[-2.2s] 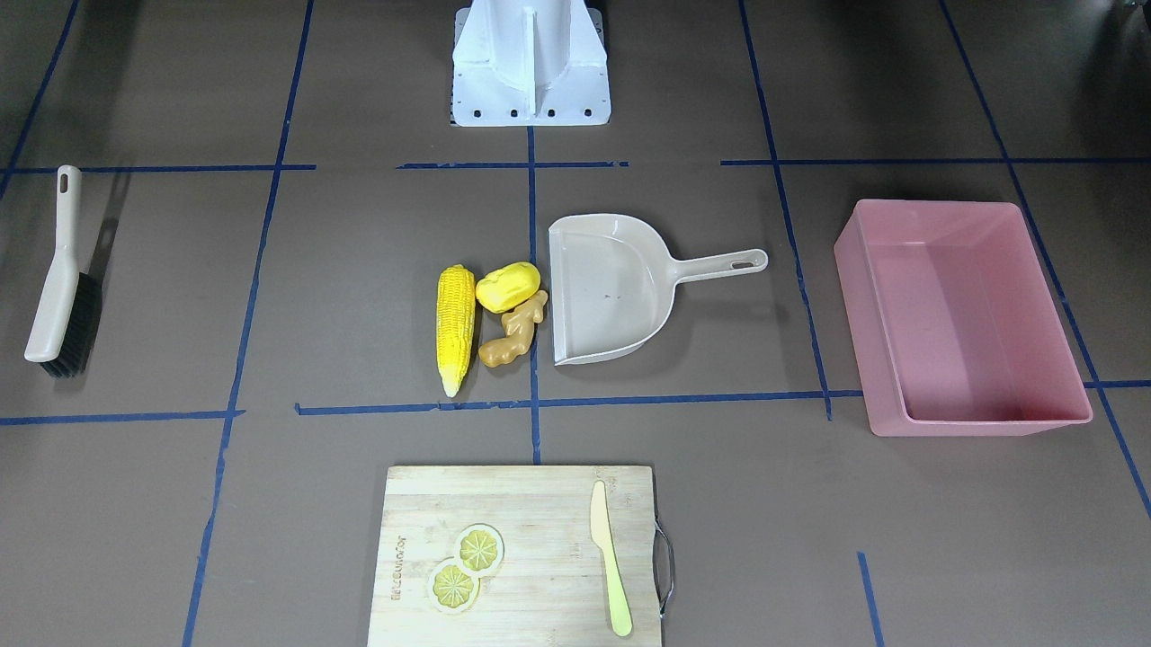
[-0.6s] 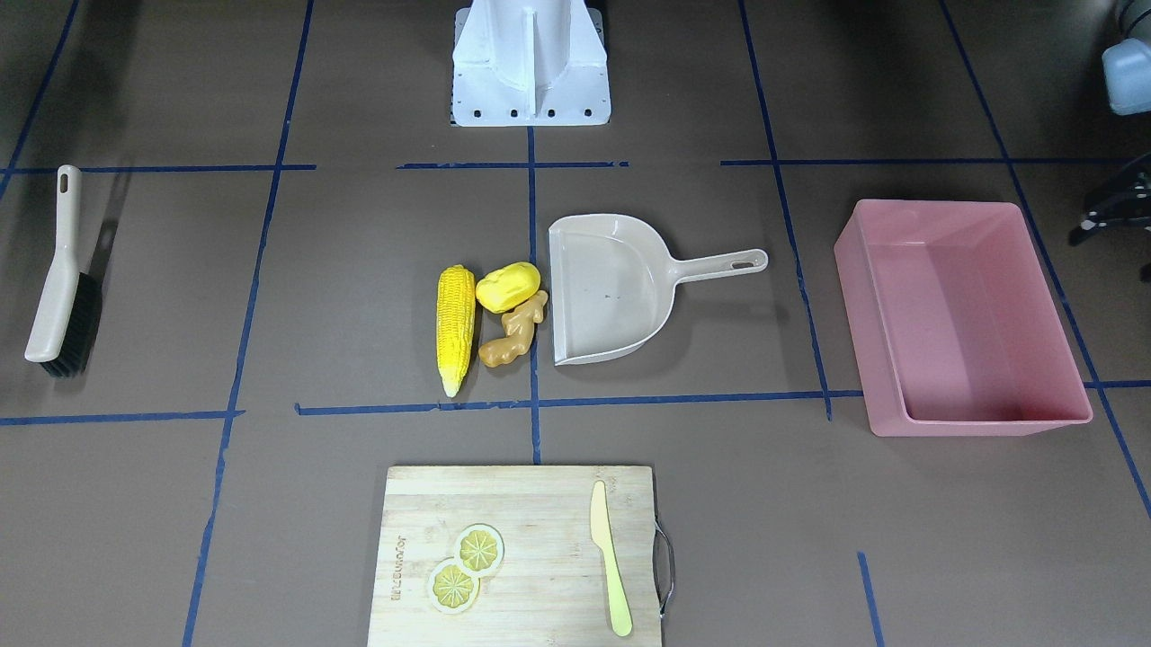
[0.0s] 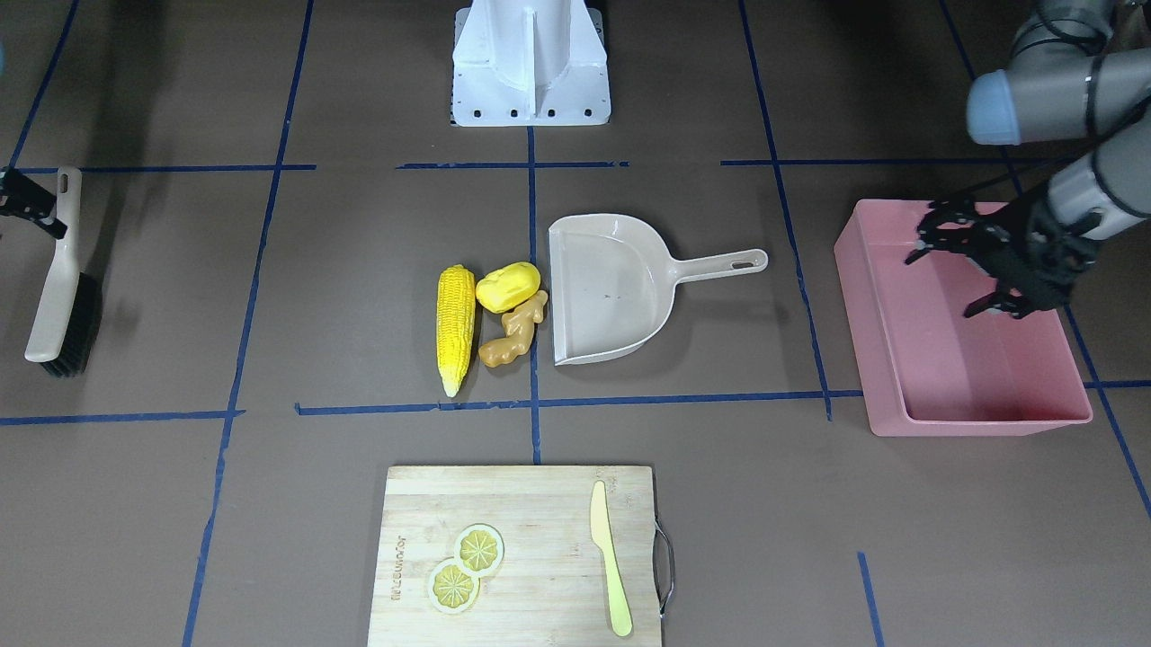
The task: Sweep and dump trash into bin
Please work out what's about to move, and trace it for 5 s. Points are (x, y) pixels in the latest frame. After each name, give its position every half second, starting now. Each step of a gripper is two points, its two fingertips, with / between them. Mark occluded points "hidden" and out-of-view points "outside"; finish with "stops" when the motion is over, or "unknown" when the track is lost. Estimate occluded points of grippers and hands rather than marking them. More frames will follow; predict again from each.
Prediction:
white hand brush with black bristles: (63, 293) (63, 293) (64, 293) (102, 292) (140, 292) (190, 290) (247, 284) (292, 278) (320, 275) (344, 273) (364, 273)
robot's left gripper: (964, 311)/(910, 263) (892, 319)/(843, 267) (861, 326)/(812, 275) (824, 322)/(781, 267) (781, 313)/(756, 252) (722, 297)/(709, 240) (706, 290)/(696, 236) (706, 291)/(697, 242) (707, 290)/(702, 268) (710, 305)/(707, 287) (710, 315)/(708, 298)
robot's right gripper: (68, 237)/(8, 246) (99, 218)/(43, 223) (100, 224)/(51, 227) (90, 229)/(73, 231) (146, 220)/(128, 224) (215, 220)/(197, 225) (257, 215)/(239, 220) (313, 205)/(296, 208) (341, 201)/(323, 204) (371, 194)/(354, 196) (390, 193)/(373, 194)

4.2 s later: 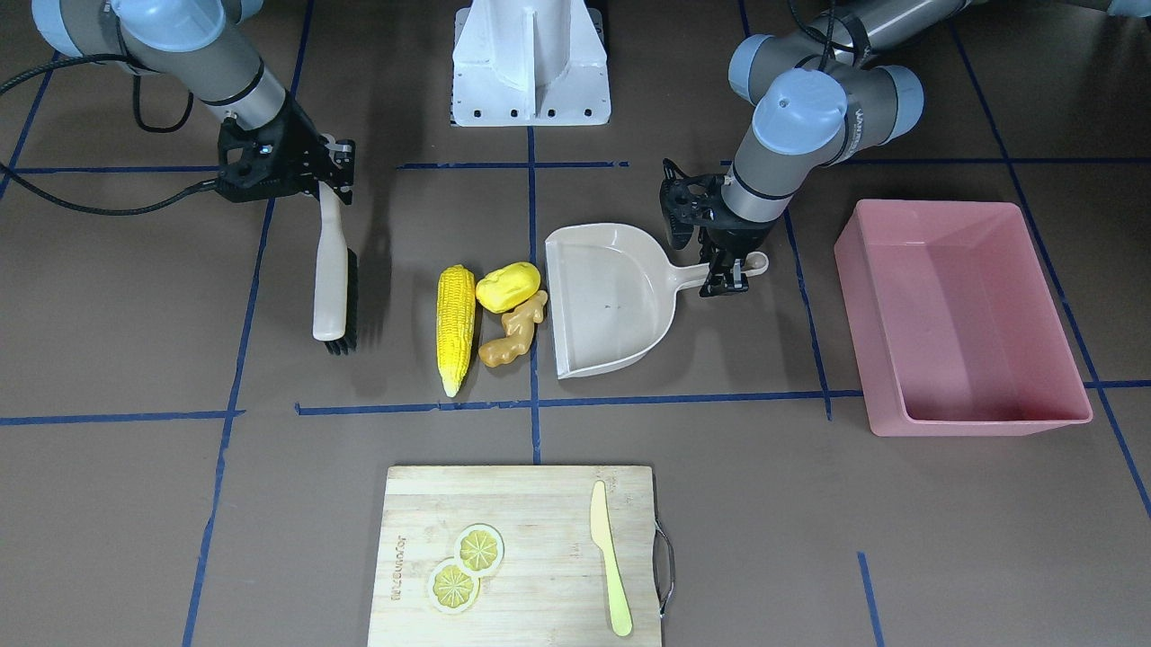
white hand brush with black bristles: (333, 273) (353, 273) (373, 273) (385, 275) (388, 277) (392, 280) (395, 282) (405, 286) (433, 295) (448, 299) (461, 301)
white dustpan: (619, 297) (617, 301) (616, 305) (616, 305) (618, 301) (620, 297) (614, 294) (604, 295) (584, 310) (565, 315) (547, 317)
yellow corn cob: (455, 327) (455, 327) (455, 327) (455, 327) (455, 327) (455, 327) (455, 327) (457, 327) (466, 329) (485, 331) (506, 333)
yellow lemon: (507, 286) (507, 286) (507, 286) (507, 286) (507, 286) (507, 286) (507, 286) (508, 285) (514, 284) (525, 283) (538, 281)
tan ginger root: (514, 332) (514, 332) (514, 332) (514, 332) (514, 332) (514, 332) (514, 332) (515, 333) (518, 337) (531, 339) (546, 341)
robot's left gripper: (707, 294)/(703, 276) (713, 313)/(710, 296) (708, 315)/(706, 298) (707, 316)/(705, 299) (705, 311)/(703, 294) (711, 300)/(709, 282) (705, 291)/(703, 272) (699, 293)/(696, 274) (673, 305)/(670, 286) (636, 307)/(632, 288) (628, 317)/(624, 299)
robot's right gripper: (352, 199)/(335, 201) (380, 192)/(362, 194) (396, 195)/(379, 197) (409, 206)/(392, 207) (412, 209)/(395, 210) (412, 211)/(395, 211) (413, 211)/(396, 212) (421, 214)/(404, 215) (453, 226)/(436, 227) (487, 228)/(471, 229) (495, 227)/(478, 228)

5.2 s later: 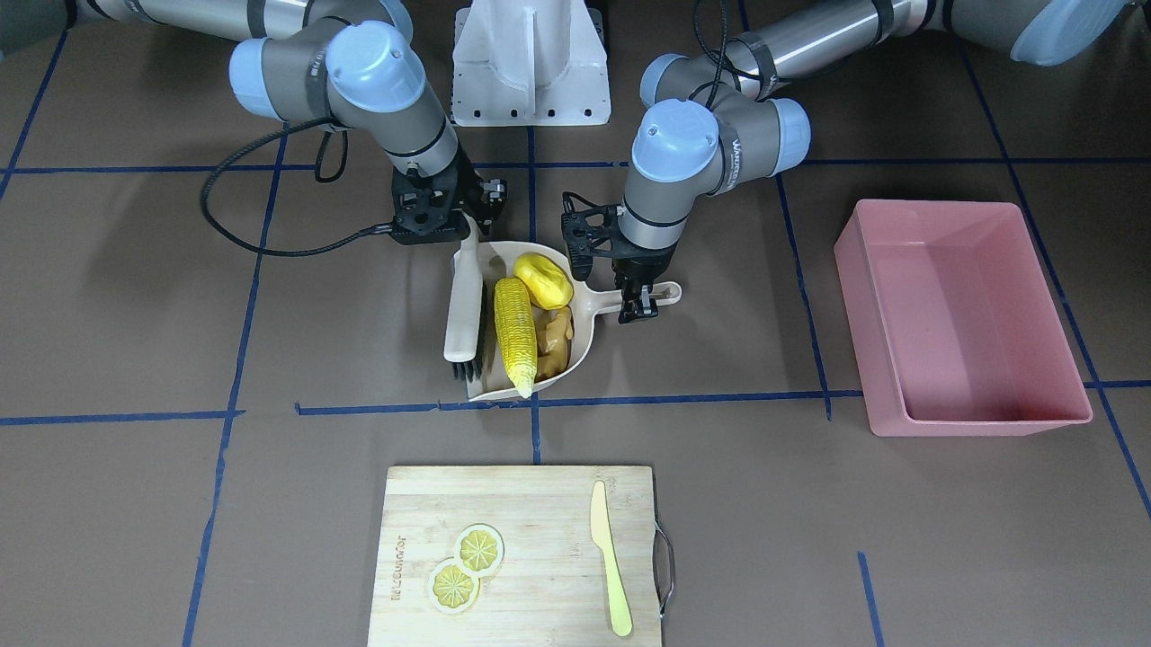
white hand brush with black bristles: (466, 302) (360, 306) (255, 310) (198, 318) (193, 329) (189, 341) (190, 341) (194, 341) (199, 339) stops
white dustpan: (540, 318) (601, 329) (662, 341) (772, 348) (937, 350) (1102, 352) (1136, 355) (1117, 353) (1067, 345) (987, 329) (833, 293)
yellow corn cob: (514, 334) (588, 349) (662, 363) (779, 368) (942, 364) (1106, 360) (943, 341) (893, 337) stops
yellow lemon: (543, 280) (603, 286) (663, 292) (776, 297) (949, 301) (1122, 305) (1087, 298) hidden hidden hidden hidden
tan ginger root: (552, 341) (623, 349) (693, 357) (730, 361) hidden hidden (1079, 341) (947, 374) (947, 392) (946, 404) (948, 404)
robot's left gripper: (626, 321)/(622, 303) (627, 329)/(621, 310) (702, 329)/(692, 310) (915, 335)/(898, 313) (1149, 346)/(1129, 323) outside outside outside outside (1104, 339)/(1089, 315) (843, 286)/(838, 264)
robot's right gripper: (488, 226)/(471, 228) (387, 204)/(369, 205) (295, 215)/(276, 215) (253, 239)/(232, 239) (249, 253)/(229, 253) (250, 258)/(230, 259) (253, 258)/(233, 258) (256, 257)/(235, 257) stops

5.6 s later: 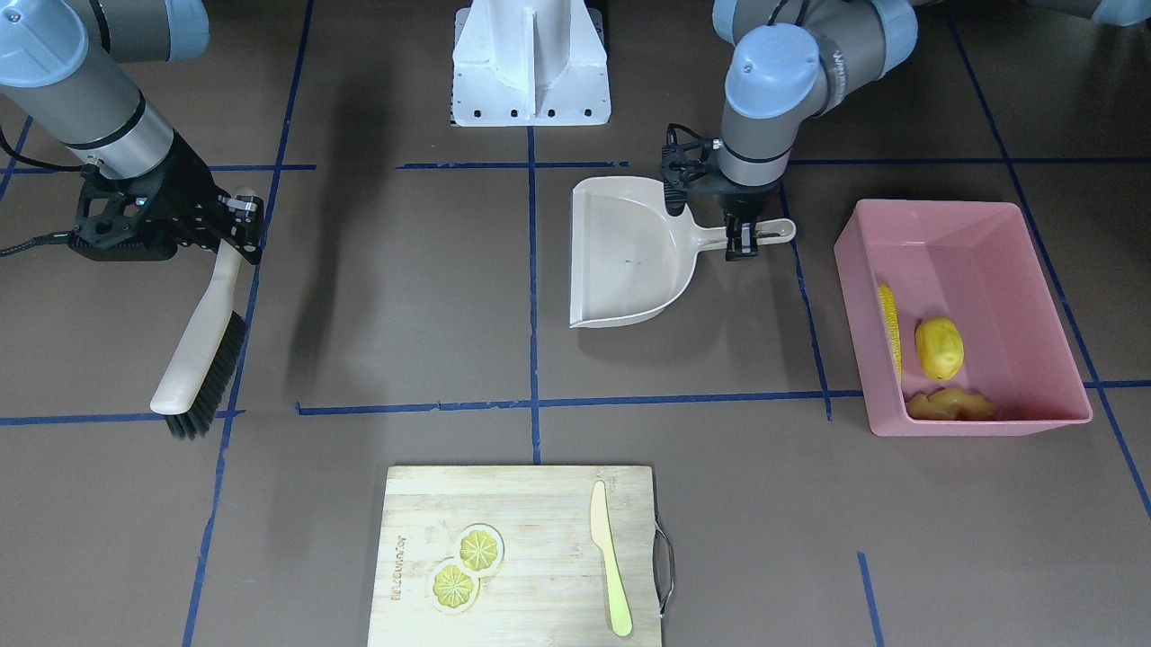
white hand brush with black bristles: (209, 341) (211, 341) (214, 341) (216, 343) (211, 343) (144, 305) (103, 280) (103, 274) stops
white dustpan: (642, 248) (631, 259) (619, 271) stops
robot's left gripper: (733, 258)/(731, 240) (709, 266)/(705, 248) (703, 275)/(700, 258) (708, 292)/(701, 251) (759, 304)/(747, 253) (913, 346)/(879, 295) (1019, 373)/(970, 322) (1032, 381)/(980, 330) (1031, 384)/(979, 333) (1038, 386)/(981, 329) (1111, 390)/(1040, 336)
robot's right gripper: (264, 259)/(244, 260) (266, 259)/(246, 260) (270, 259)/(250, 260) (271, 260)/(251, 261) (267, 264)/(247, 265) (202, 240)/(183, 239) (132, 208)/(114, 208) (117, 202)/(99, 202) (122, 204)/(104, 204) (110, 198)/(51, 200) (16, 199)/outside

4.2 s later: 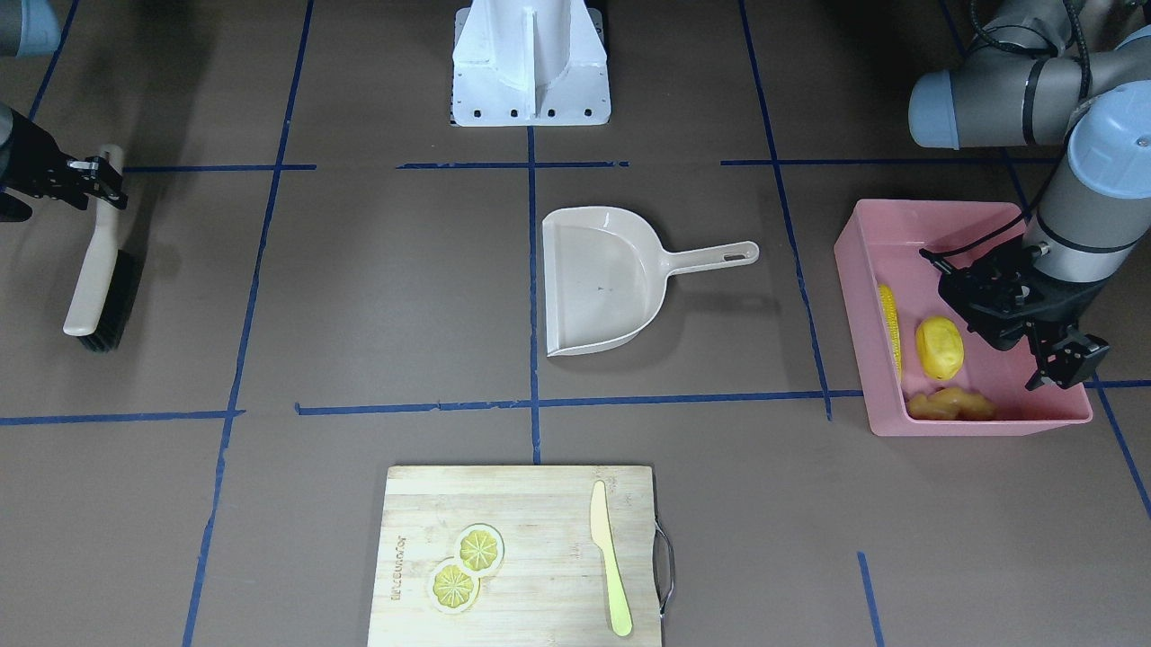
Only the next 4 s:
robot's left gripper: (1031, 384)/(979, 333) (1051, 386)/(991, 330) outside/(1076, 340) outside/(1149, 344) outside outside outside outside outside
robot's right gripper: (126, 204)/(92, 205) (74, 194)/(17, 195) outside outside outside outside stops

